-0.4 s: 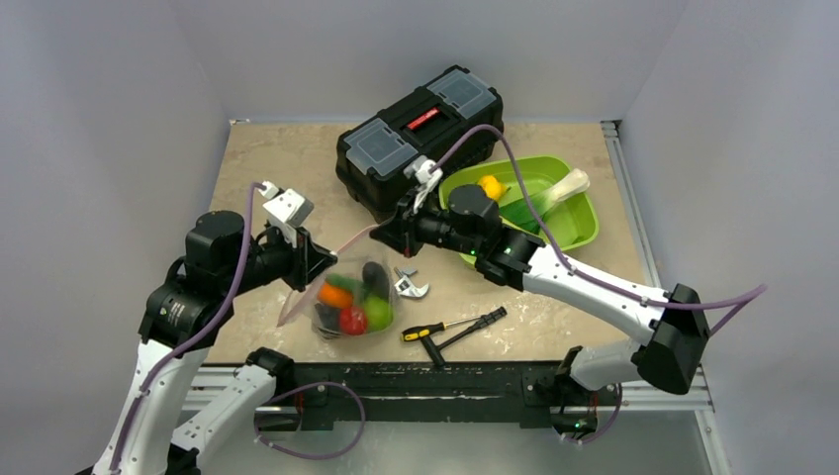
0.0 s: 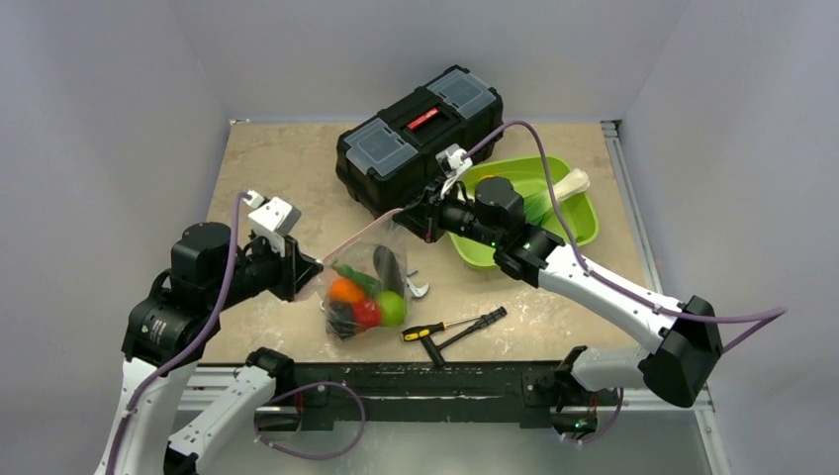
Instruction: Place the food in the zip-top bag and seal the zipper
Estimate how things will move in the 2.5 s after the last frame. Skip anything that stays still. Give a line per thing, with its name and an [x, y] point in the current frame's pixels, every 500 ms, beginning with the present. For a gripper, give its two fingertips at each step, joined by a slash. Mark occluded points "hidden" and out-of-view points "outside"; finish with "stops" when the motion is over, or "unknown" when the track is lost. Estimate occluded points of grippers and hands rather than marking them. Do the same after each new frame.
clear zip-top bag of food: [361, 282] [349, 282] [339, 258] [251, 260] [252, 240] [260, 234]
robot's left gripper: [319, 262]/[322, 264] [279, 280]/[284, 281] [178, 272]/[232, 269] [134, 292]/[191, 291] [147, 293]/[201, 292] [174, 282]/[226, 280]
robot's right gripper: [396, 214]/[397, 213] [394, 214]/[395, 213] [331, 205]/[332, 203] [259, 200]/[261, 199] [287, 178]/[296, 176] [313, 172]/[355, 146]

